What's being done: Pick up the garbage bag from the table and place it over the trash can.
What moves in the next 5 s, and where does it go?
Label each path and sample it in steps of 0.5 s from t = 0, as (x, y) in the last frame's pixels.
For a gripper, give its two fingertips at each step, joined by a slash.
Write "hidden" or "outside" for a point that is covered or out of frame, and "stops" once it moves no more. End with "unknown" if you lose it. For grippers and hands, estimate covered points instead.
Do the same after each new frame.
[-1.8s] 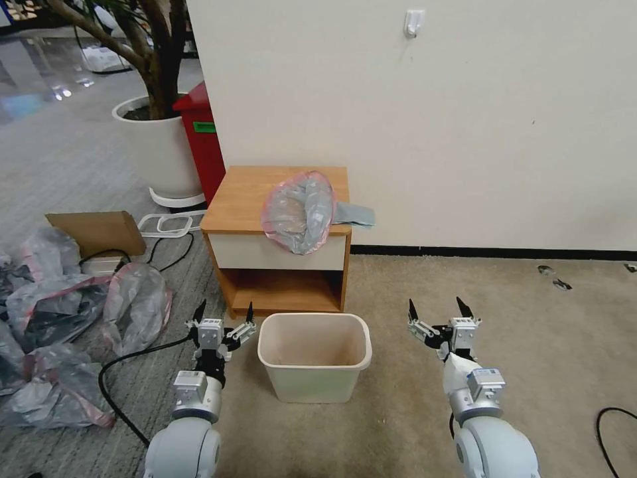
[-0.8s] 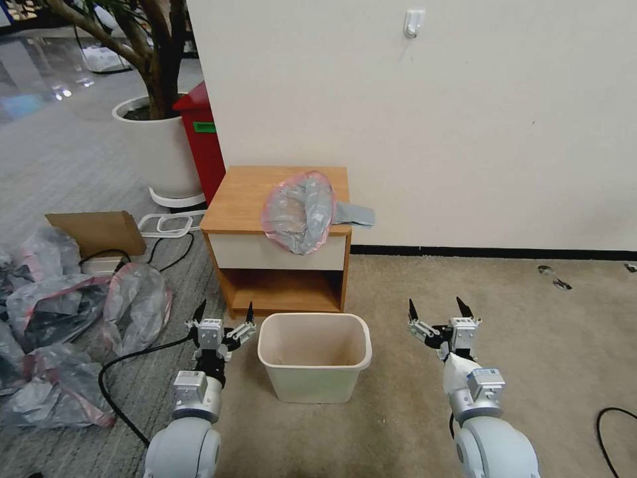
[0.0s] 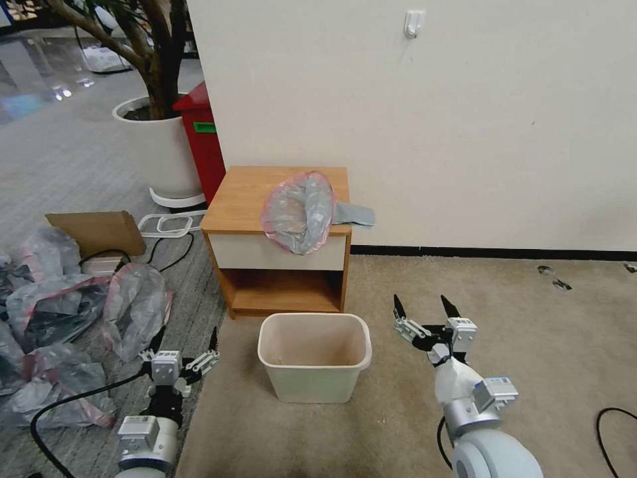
gray garbage bag with pink rim: (308, 212) (308, 212) (308, 212) (308, 212) (308, 212) (306, 212) (298, 220) (273, 276) (259, 329) (274, 335) (280, 338)
robot's left gripper: (166, 326)/(216, 327) (151, 322)/(204, 323) (145, 329)/(199, 329) (147, 336)/(202, 337) (147, 338)/(202, 338) (149, 339)/(203, 339) (149, 340)/(203, 339) (150, 338)/(204, 337) (149, 340)/(202, 338) (152, 339)/(205, 338) (169, 334)/(221, 335)
robot's right gripper: (441, 298)/(396, 297) (380, 273)/(362, 255) (369, 247)/(358, 225) (359, 228)/(349, 204) (358, 213)/(350, 197) (359, 205)/(357, 201) (349, 209)/(349, 209) (328, 246)/(328, 245) (317, 328)/(317, 328) (336, 331)/(329, 328) (358, 336)/(331, 326)

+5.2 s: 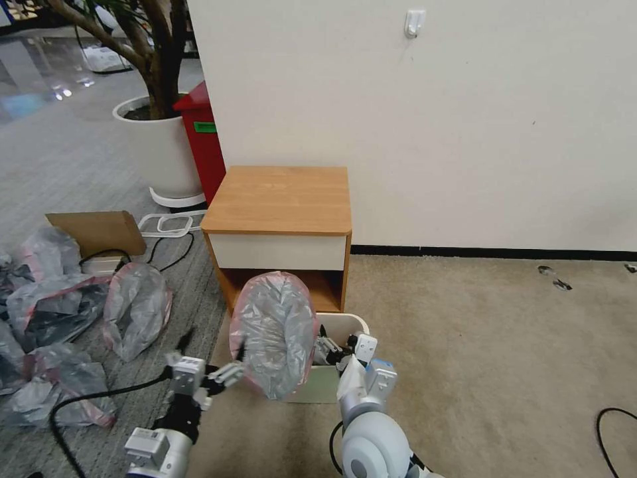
robot's left gripper: (199, 327)/(248, 335) (229, 300)/(270, 306) (232, 316)/(269, 309) (244, 315)/(279, 309) (244, 323)/(278, 320) (249, 324)/(282, 325) (258, 332)/(289, 334) (270, 337)/(284, 338) (270, 341)/(271, 341) (261, 321)/(261, 321) (257, 314)/(258, 314)
robot's right gripper: (357, 338)/(322, 327) (376, 310)/(337, 300) (432, 306)/(392, 288) (443, 316)/(403, 296) (452, 320)/(412, 298) (455, 319)/(413, 297) (458, 322)/(416, 299) (457, 322)/(414, 300) (455, 321)/(412, 299) (370, 317)/(327, 315) (319, 336)/(280, 340)

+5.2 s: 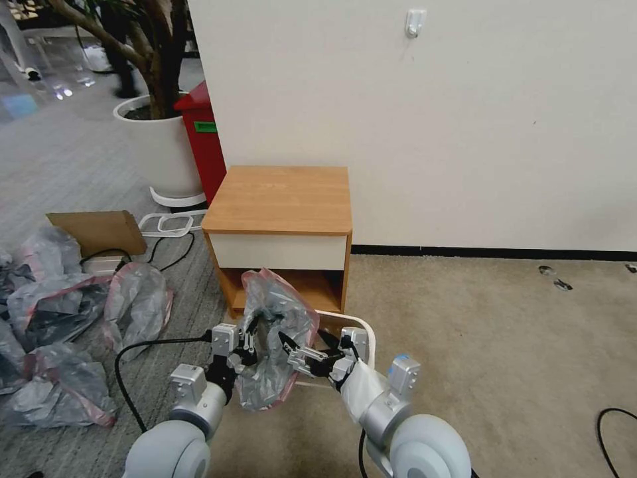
gray garbage bag with pink rim: (277, 339) (277, 340) (277, 340) (276, 339) (279, 336) (290, 328) (301, 321) (300, 318) (298, 316) (296, 314) (297, 310)
beige plastic trash can: (313, 347) (314, 348) (315, 348) (313, 348) (309, 352) (306, 346) (304, 341) (300, 334) (297, 328) (294, 324) (295, 321)
robot's left gripper: (258, 315)/(258, 315) (260, 317)/(260, 317) (260, 317)/(260, 317) (258, 316)/(258, 316) (257, 321)/(257, 321) (253, 320)/(253, 320) (249, 313)/(249, 313) (245, 307)/(245, 307) (240, 311)/(241, 311) (238, 314)/(238, 314) (239, 306)/(239, 306)
robot's right gripper: (319, 333)/(282, 335) (310, 332)/(276, 333) (305, 326)/(286, 326) (295, 326)/(295, 326) (303, 313)/(303, 313) (342, 299)/(341, 299) (366, 301)/(366, 301) (374, 309)/(373, 309) (381, 309)/(371, 310) (393, 311)/(362, 314) (349, 335)/(312, 333)

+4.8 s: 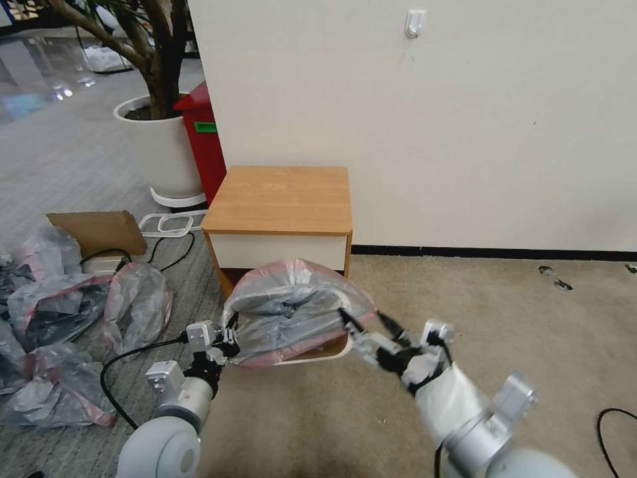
gray garbage bag with pink rim: (295, 313) (302, 306) (304, 308) (306, 310) (306, 311) (300, 307) (294, 304) (288, 306) (283, 307) (281, 311) (282, 317)
beige plastic trash can: (293, 323) (299, 320) (300, 321) (301, 323) (302, 324) (297, 318) (292, 313) (290, 310) (288, 308) (284, 311) (285, 316)
robot's left gripper: (237, 311)/(238, 311) (241, 304)/(241, 304) (243, 304)/(243, 304) (244, 304)/(244, 304) (245, 307)/(245, 307) (242, 307)/(242, 307) (233, 305)/(233, 305) (224, 304)/(225, 304) (231, 305)/(231, 305) (228, 306)/(228, 306) (228, 310)/(228, 310)
robot's right gripper: (371, 319)/(335, 315) (337, 344)/(299, 342) (342, 342)/(305, 339) (333, 331)/(298, 328) (326, 326)/(302, 324) (319, 324)/(316, 324) (315, 331)/(315, 331) (315, 343)/(315, 343) (334, 338)/(334, 338) (358, 335)/(335, 346) (384, 311)/(336, 339)

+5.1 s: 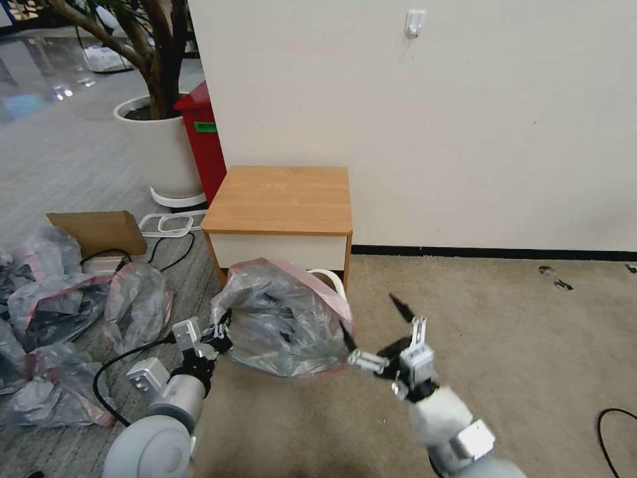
gray garbage bag with pink rim: (283, 319) (285, 320) (287, 320) (290, 320) (295, 320) (302, 318) (309, 316) (316, 317) (322, 320) (325, 319) (327, 318)
beige plastic trash can: (286, 317) (287, 318) (289, 318) (291, 320) (296, 323) (303, 325) (310, 327) (317, 329) (322, 328) (325, 322) (327, 317)
robot's left gripper: (230, 309)/(230, 309) (231, 309)/(231, 309) (233, 310)/(233, 310) (235, 313)/(236, 313) (236, 314)/(236, 314) (248, 315)/(248, 315) (255, 306)/(255, 306) (262, 304)/(263, 304) (265, 302)/(267, 301) stops
robot's right gripper: (391, 296)/(342, 321) (377, 292)/(330, 322) (376, 288)/(337, 310) (362, 290)/(346, 299) (354, 295)/(354, 295) (368, 285)/(368, 285) (369, 297)/(369, 297) (371, 307)/(371, 307) (378, 308)/(378, 308) (383, 306)/(383, 306) (393, 302)/(392, 302)

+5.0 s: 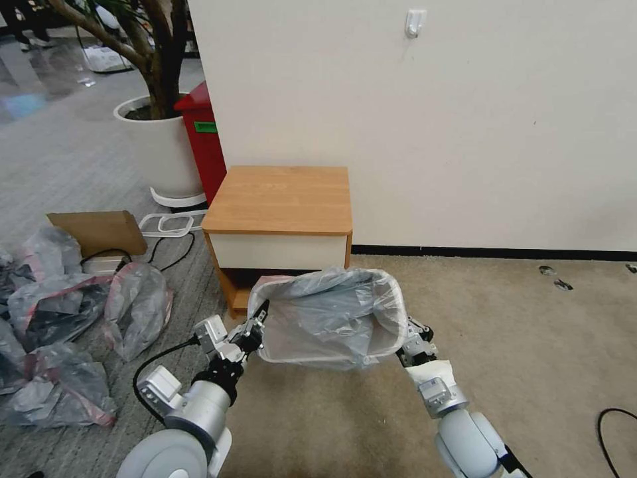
gray garbage bag with pink rim: (327, 318) (307, 311) (295, 312) (293, 339) (298, 348) (306, 352) (325, 357) (330, 366) (335, 375) (340, 384) (336, 384)
beige plastic trash can: (327, 317) (307, 311) (294, 313) (293, 339) (298, 349) (306, 354) (325, 361) (330, 370) (334, 379) (338, 388) (335, 389)
robot's left gripper: (265, 300)/(266, 299) (248, 303)/(249, 303) (241, 313)/(241, 313) (238, 319)/(238, 319) (245, 317)/(245, 317) (253, 319)/(254, 319) (272, 323)/(272, 323) (251, 323)/(252, 323) (271, 347)/(271, 347) (278, 370)/(278, 370) (275, 372)/(280, 371)
robot's right gripper: (393, 302)/(392, 302) (400, 299)/(383, 307) (428, 291)/(384, 307) (379, 253)/(345, 276) (320, 332)/(318, 335) (303, 346)/(303, 346) (306, 346)/(306, 346) (314, 349)/(314, 349) (336, 315)/(336, 315) (379, 292)/(359, 300) (391, 294)/(347, 312)

